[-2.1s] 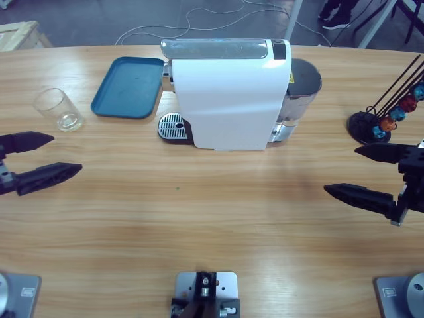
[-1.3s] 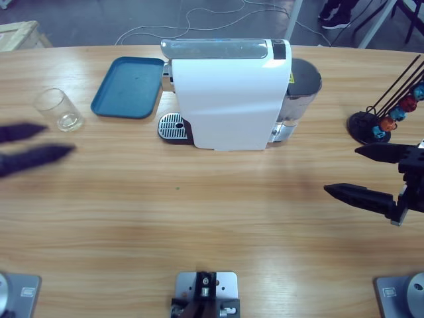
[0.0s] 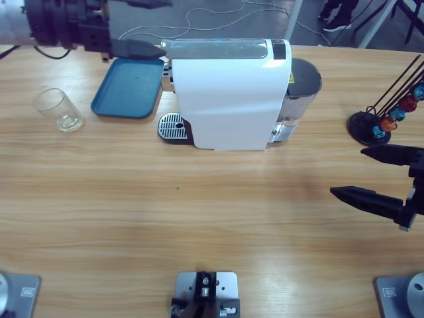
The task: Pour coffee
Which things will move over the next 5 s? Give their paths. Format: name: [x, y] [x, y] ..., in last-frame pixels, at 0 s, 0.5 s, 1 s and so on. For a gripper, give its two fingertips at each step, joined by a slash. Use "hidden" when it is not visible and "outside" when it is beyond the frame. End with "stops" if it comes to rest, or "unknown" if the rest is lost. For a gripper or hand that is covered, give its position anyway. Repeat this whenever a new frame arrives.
chrome coffee machine lid: [214, 48] [214, 48] [214, 48] [215, 47] [221, 40] [264, 16] stops
left gripper: [173, 4]/[166, 52] [154, 1]/[150, 45] [166, 11]/[160, 56] [174, 14]/[174, 50] [170, 25]/[179, 40] outside [37, 95]/[67, 103] [22, 120]/[54, 134] stops
right gripper: [360, 152]/[330, 189] [360, 152]/[330, 189] [361, 151]/[330, 189] [363, 149]/[332, 188] [367, 146]/[336, 186] [392, 147]/[360, 186] outside outside outside outside outside

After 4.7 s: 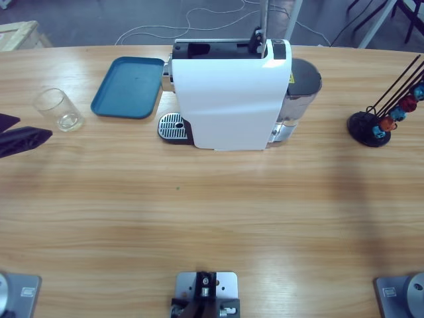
blue coffee capsule: hidden hidden hidden hidden hidden [183, 41] [189, 36] [193, 42] [195, 45] stops
right gripper: outside outside outside outside outside [189, 38]/[191, 53] [194, 34]/[196, 49] [198, 40]/[200, 55] [191, 38]/[195, 50] [189, 17]/[193, 25] [187, 10]/[198, 15]

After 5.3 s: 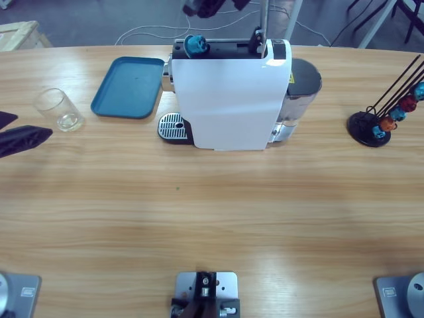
chrome coffee machine lid: [264, 16] [264, 16] [264, 16] [266, 16] [253, 20] [235, 26] [217, 32] [213, 39] [213, 45] stops
left gripper: [19, 117]/[53, 131] [19, 117]/[53, 131] [19, 117]/[54, 131] [19, 117]/[54, 131] [19, 117]/[54, 132] [19, 118]/[54, 133] [20, 118]/[54, 134] [20, 119]/[54, 134] [18, 117]/[53, 132] [15, 108]/[49, 120] [39, 92]/[54, 99]
right gripper: [186, 13]/[202, 17] [190, 37]/[204, 40] [190, 48]/[199, 52] outside outside outside [179, 22]/[189, 30] [184, 30]/[193, 38] [189, 40]/[198, 48] [231, 46]/[235, 57] [396, 54]/[368, 74]

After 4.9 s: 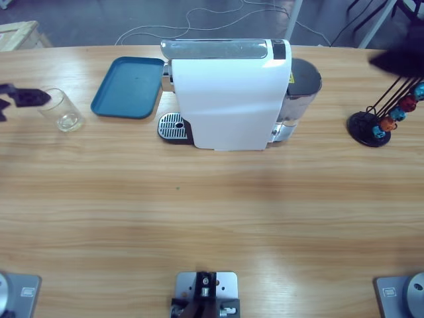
clear glass cup: [59, 110] [59, 110] [70, 112] [81, 114] [92, 104] [116, 98] [144, 105] [166, 111] stops
left gripper: [34, 93]/[51, 97] [58, 91]/[65, 105] [73, 97]/[81, 109] [89, 103]/[97, 112] [104, 97]/[113, 105] [129, 93]/[137, 103] [155, 100]/[163, 113] [166, 108]/[177, 123] [117, 116]/[144, 136] [43, 122]/[79, 141] [41, 119]/[76, 137]
right gripper: [391, 48]/[369, 61] [415, 77]/[366, 126] [409, 79]/[360, 127] [404, 80]/[355, 129] [399, 82]/[350, 130] [406, 86]/[365, 131] [416, 90]/[386, 132] [423, 90]/[400, 128] [418, 79]/[388, 105] outside [279, 5]/[292, 32]

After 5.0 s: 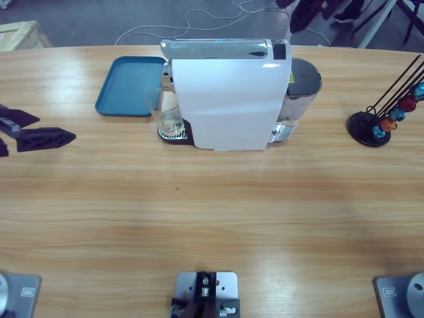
right gripper: [279, 5]/[292, 32] [275, 1]/[289, 29] [262, 3]/[278, 27] [257, 13]/[275, 41] [255, 19]/[273, 44] [264, 22]/[281, 43] [266, 1]/[282, 26] outside [258, 0]/[275, 35] [257, 11]/[277, 39] [256, 16]/[276, 42]

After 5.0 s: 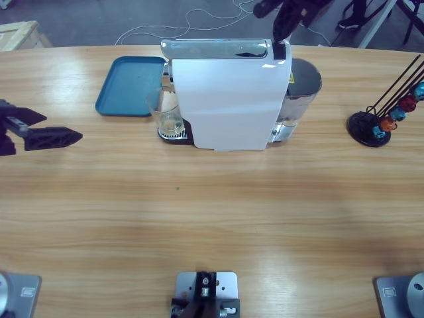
left gripper: [47, 118]/[83, 135] [48, 118]/[83, 136] [49, 118]/[84, 136] [51, 119]/[86, 137] [44, 111]/[78, 135] [52, 122]/[80, 150] [54, 124]/[83, 153] [55, 131]/[84, 160] stops
right gripper: [256, 16]/[276, 42] [254, 18]/[274, 41] [258, 3]/[275, 25] [272, 0]/[278, 33] [390, 72]/[358, 115] [406, 115]/[368, 160] [400, 116]/[361, 162] [394, 119]/[355, 164] [386, 120]/[347, 165] [381, 121]/[343, 165] [380, 121]/[342, 165]

